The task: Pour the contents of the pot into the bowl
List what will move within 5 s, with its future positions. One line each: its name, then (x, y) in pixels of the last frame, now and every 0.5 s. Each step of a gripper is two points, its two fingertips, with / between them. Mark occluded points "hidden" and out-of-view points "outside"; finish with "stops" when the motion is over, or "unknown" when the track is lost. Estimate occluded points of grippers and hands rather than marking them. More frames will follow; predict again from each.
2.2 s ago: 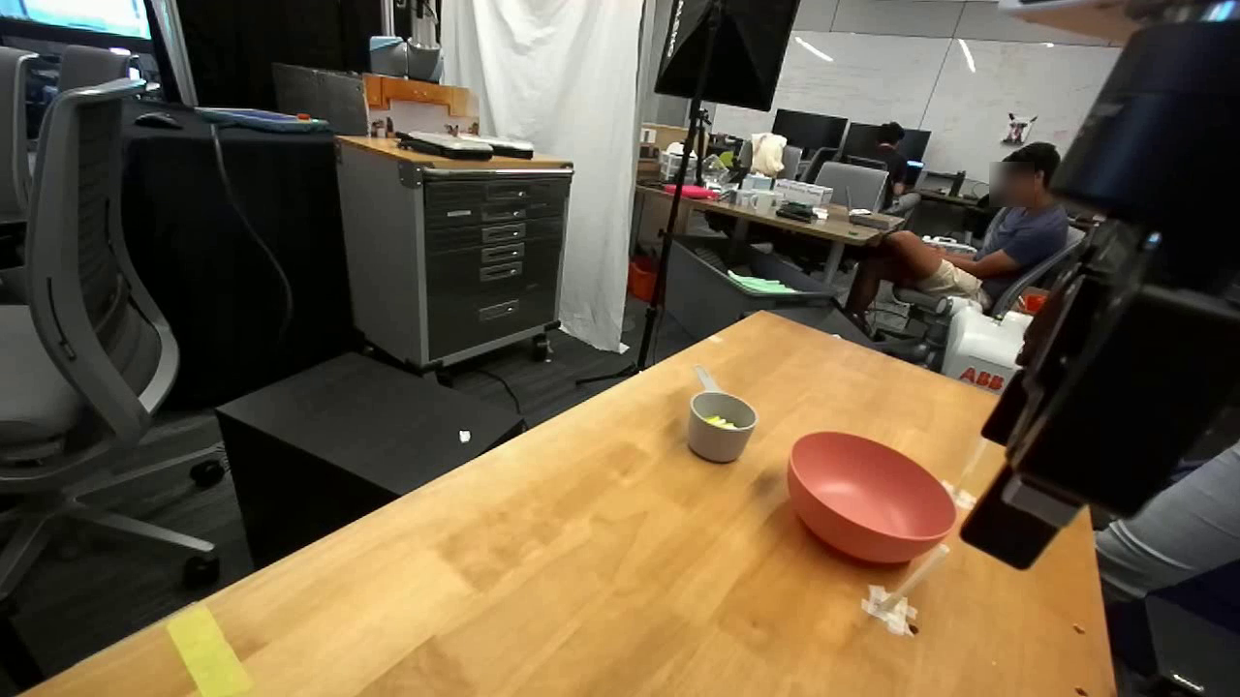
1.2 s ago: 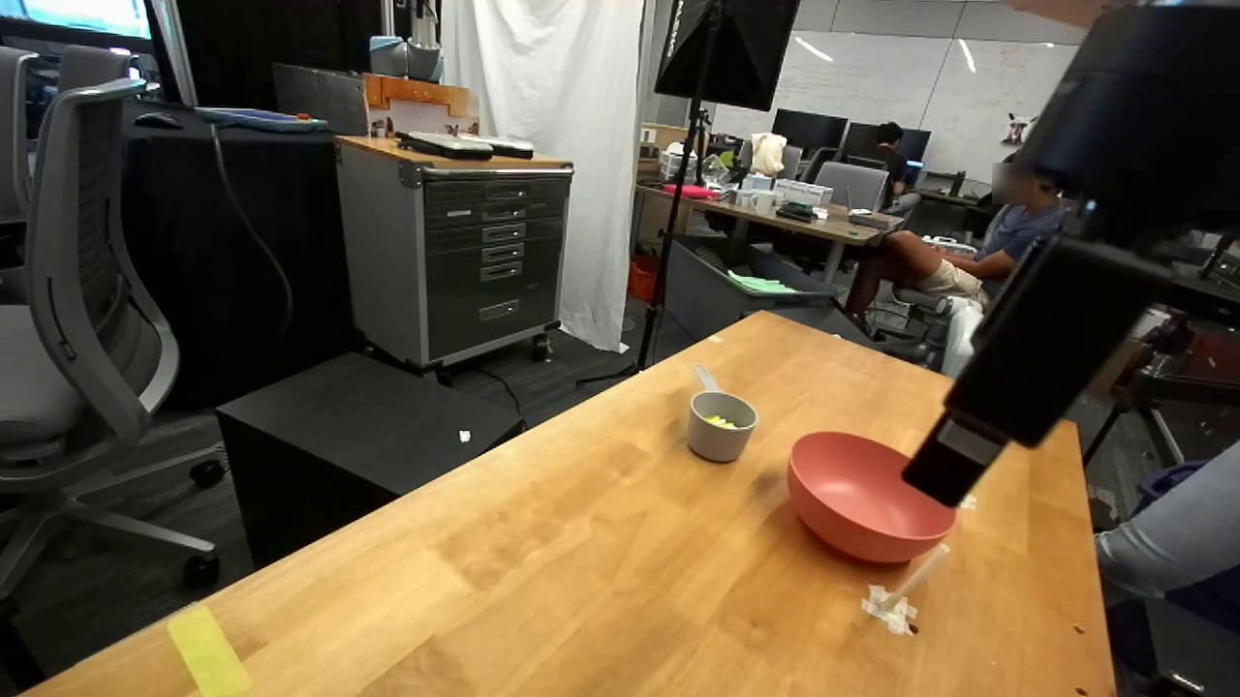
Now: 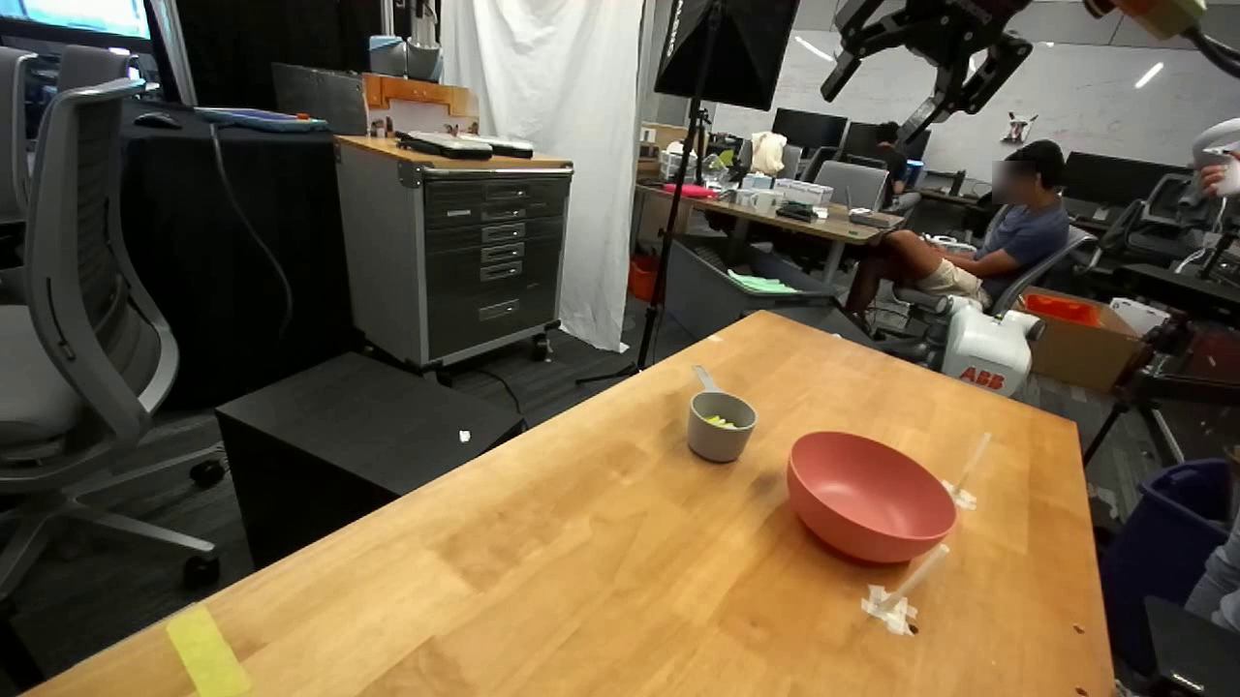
gripper: (899, 138)/(828, 100) (909, 155)/(842, 121) (905, 160)/(837, 127) (860, 174)/(790, 150) (818, 217)/(751, 206) (779, 269)/(713, 263) (774, 309)/(711, 310) (777, 330)/(716, 333) (767, 349)/(707, 354) (756, 366)/(696, 373) (756, 373)/(697, 380)

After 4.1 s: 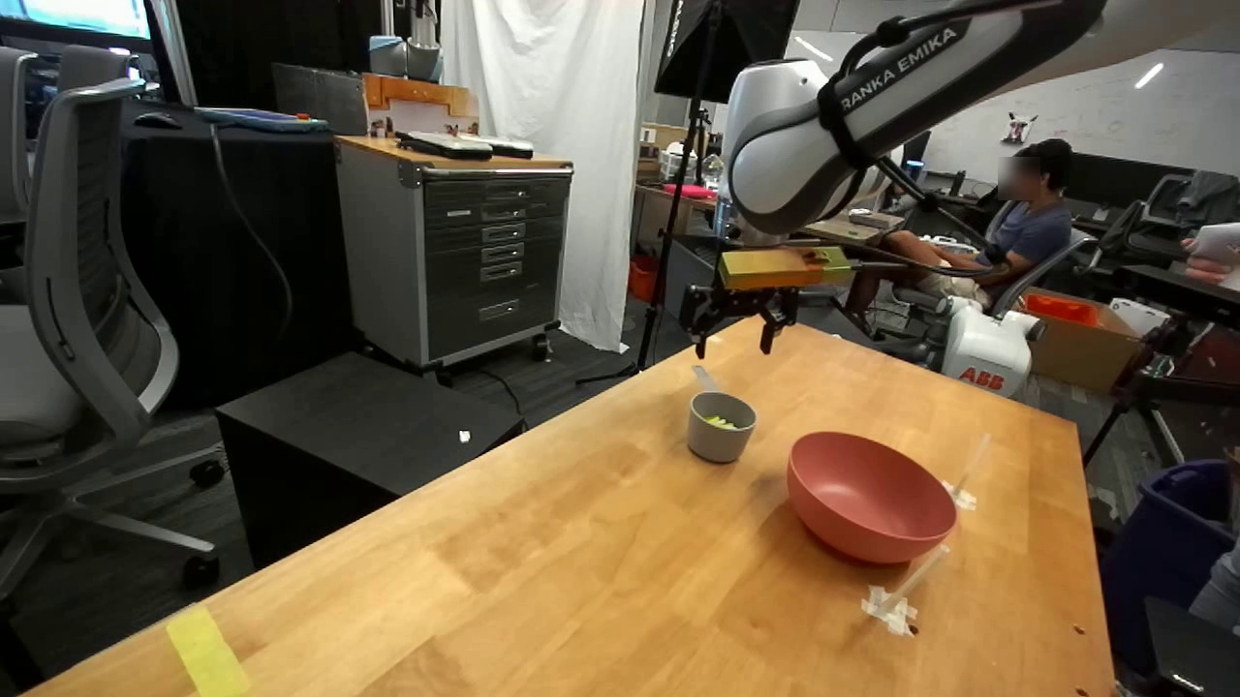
grey measuring cup with handle: (721, 424) (721, 424) (721, 424) (721, 424) (721, 424) (720, 424) (719, 423) (719, 420) (723, 391) (745, 380) (789, 391)
small yellow and white pieces: (721, 424) (721, 424) (721, 424) (721, 424) (721, 424) (720, 424) (719, 423) (719, 420) (725, 395) (747, 384) (789, 393)
gripper: (764, 351)/(705, 356) (756, 369)/(697, 376) (756, 372)/(697, 379) (751, 373)/(697, 380) (743, 376)/(686, 382) (721, 382)/(689, 385) (709, 381)/(696, 383) (710, 379)/(697, 380) (716, 351)/(702, 353) (731, 339)/(717, 341) (764, 347)/(751, 351)

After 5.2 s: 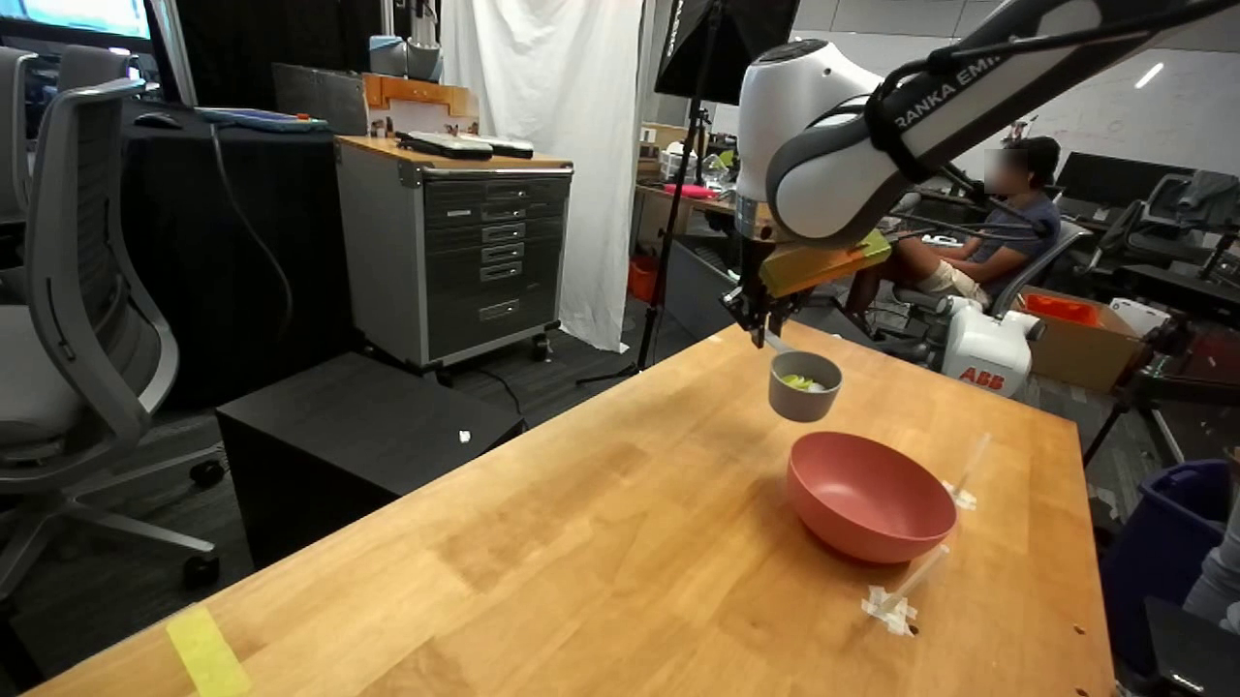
grey measuring cup with handle: (802, 383) (853, 368) (914, 401) (920, 389) (926, 378) (934, 374) hidden hidden hidden hidden hidden
small yellow and white pieces: (804, 387) (853, 372) (914, 405) (921, 396) (928, 387) (936, 387) hidden hidden hidden hidden hidden
gripper: (773, 339)/(760, 344) (810, 322)/(798, 329) (850, 359)/(841, 370) (845, 347)/(837, 360) (849, 330)/(840, 344) (863, 324)/(853, 338) (876, 346)/(865, 361) (884, 344)/(873, 358) (885, 328)/(874, 343) (882, 326)/(871, 340) (876, 322)/(865, 336)

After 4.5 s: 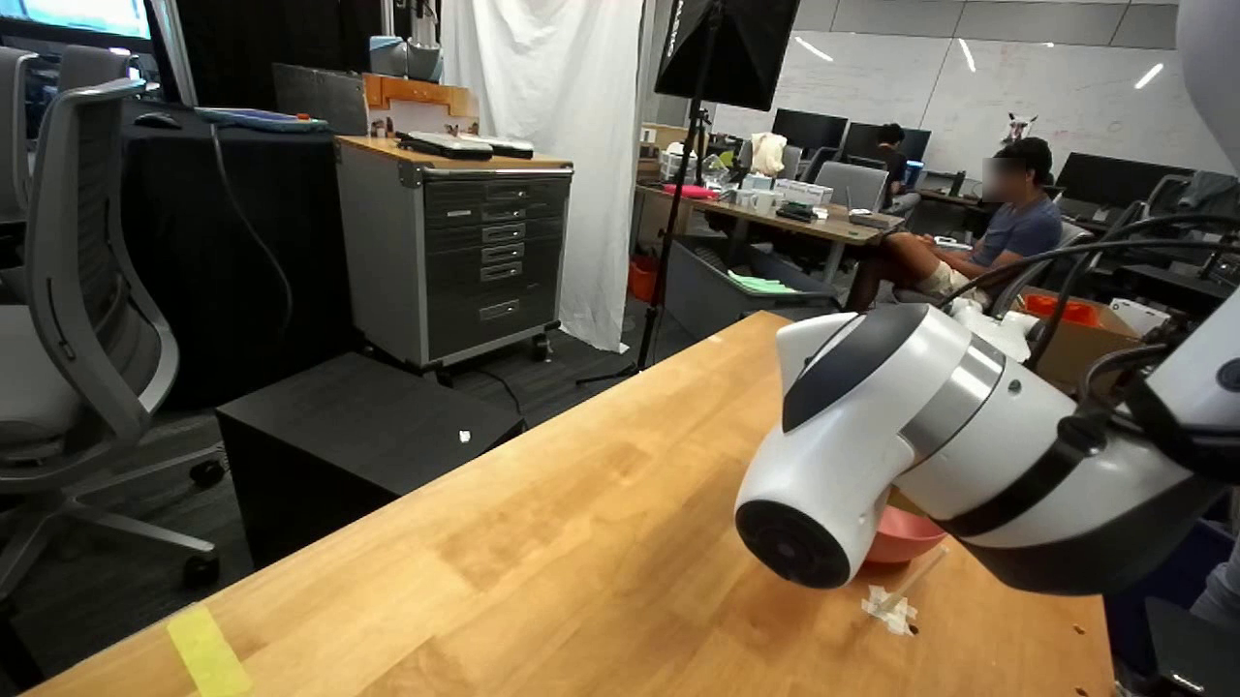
grey measuring cup with handle: hidden hidden hidden (953, 356) (945, 358) (936, 360) (920, 348) (909, 336) (905, 332) (910, 335) (917, 338)
gripper: (882, 326)/(871, 341) (875, 321)/(865, 336) (871, 310)/(861, 324) (869, 304)/(858, 317) (864, 318)/(854, 331) (854, 320)/(845, 333) (839, 311)/(830, 324) (828, 304)/(818, 315) (822, 302)/(813, 313) (819, 306)/(810, 318) (828, 296)/(821, 310)

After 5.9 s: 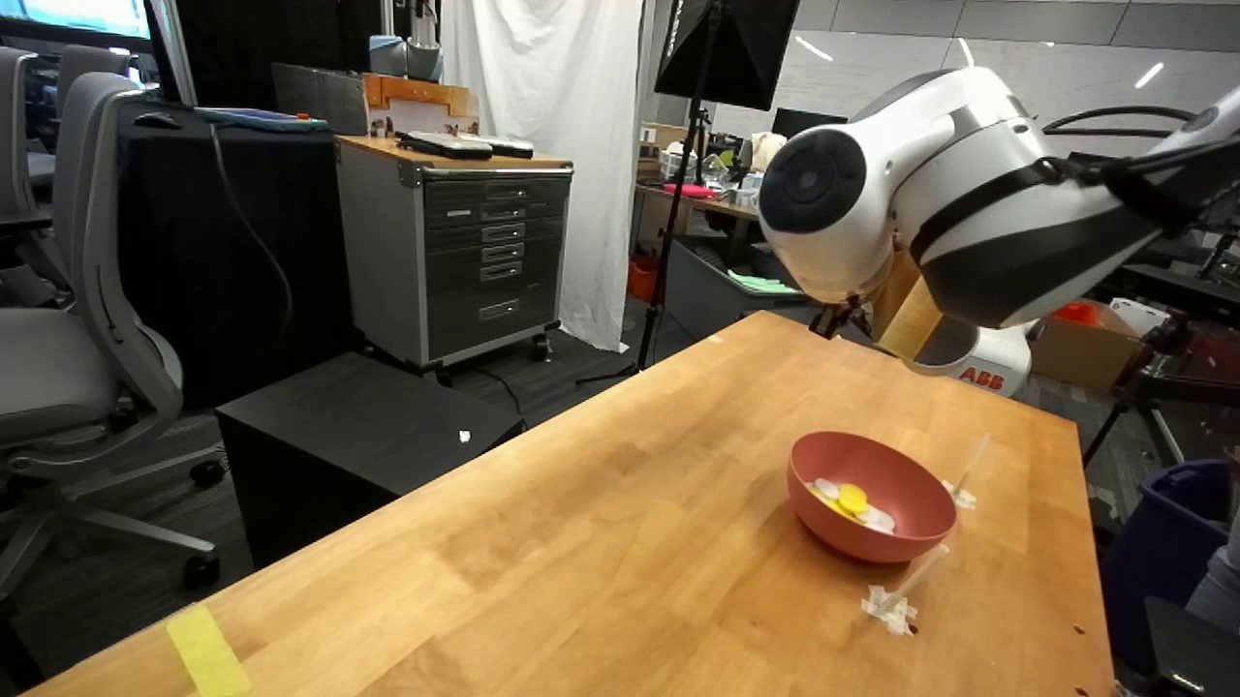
grey measuring cup with handle: (932, 329) (905, 348) (858, 333) (774, 336) (745, 358) (744, 390) (742, 422) stops
gripper: (860, 293)/(851, 307) (856, 300)/(844, 309) (840, 288)/(825, 291) (778, 298)/(764, 295) (753, 333)/(739, 329) (746, 350)/(733, 346) (753, 388)/(739, 386) (755, 396)/(741, 393) (766, 393)/(728, 387) (776, 363)/(716, 354) (811, 326)/(750, 327)

